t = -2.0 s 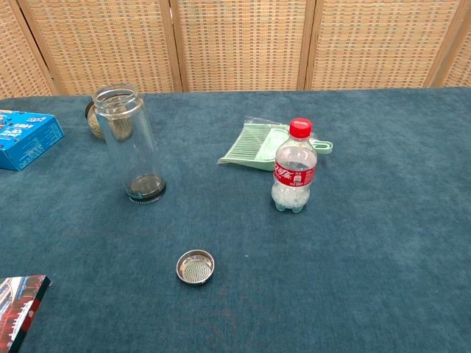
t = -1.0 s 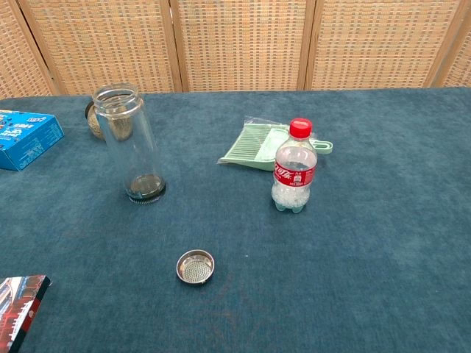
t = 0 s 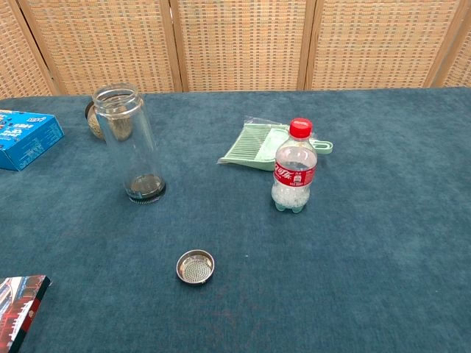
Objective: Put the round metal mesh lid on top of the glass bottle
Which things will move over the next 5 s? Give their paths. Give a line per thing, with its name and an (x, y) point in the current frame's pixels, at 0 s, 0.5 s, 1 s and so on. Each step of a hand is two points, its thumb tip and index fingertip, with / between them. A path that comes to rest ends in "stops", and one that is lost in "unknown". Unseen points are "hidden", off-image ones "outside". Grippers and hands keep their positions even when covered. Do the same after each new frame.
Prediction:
silver and black robot hand: outside (0, 202)/(35, 101) (24, 235)/(85, 150) (66, 245)/(114, 191) (103, 249)/(136, 212) (136, 258)/(163, 226) (157, 260)/(178, 230) (176, 264)/(191, 237) (186, 264)/(197, 243) (193, 263)/(200, 247) (192, 263)/(194, 252)

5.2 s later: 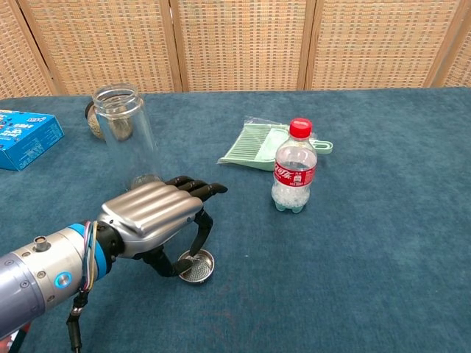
round metal mesh lid: (196, 267) (194, 267) (188, 265) (182, 246) (174, 199) (145, 105) (111, 66) (94, 60) (102, 75) (109, 83) (109, 86)
silver and black robot hand: (191, 263)/(192, 254) (189, 263)/(187, 258) (187, 259)/(184, 254) (183, 241)/(180, 235) (174, 190)/(170, 183) (145, 93)/(141, 83) (113, 52)/(106, 42) (97, 46)/(89, 36) (105, 64)/(98, 55) (110, 74)/(103, 65) (110, 78)/(104, 69)

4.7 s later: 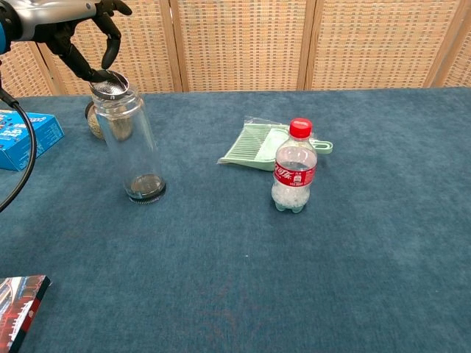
round metal mesh lid: (110, 85) (108, 87) (114, 94) (116, 98) stops
silver and black robot hand: (111, 76)/(105, 68) (110, 79)/(103, 70) (114, 85)/(114, 71) (116, 82)/(119, 61) (85, 73)/(106, 47) (39, 67)/(78, 60) (60, 87)/(95, 83) (74, 93)/(106, 88) (81, 96)/(112, 90) (78, 83)/(110, 78) (15, 104)/(43, 73)

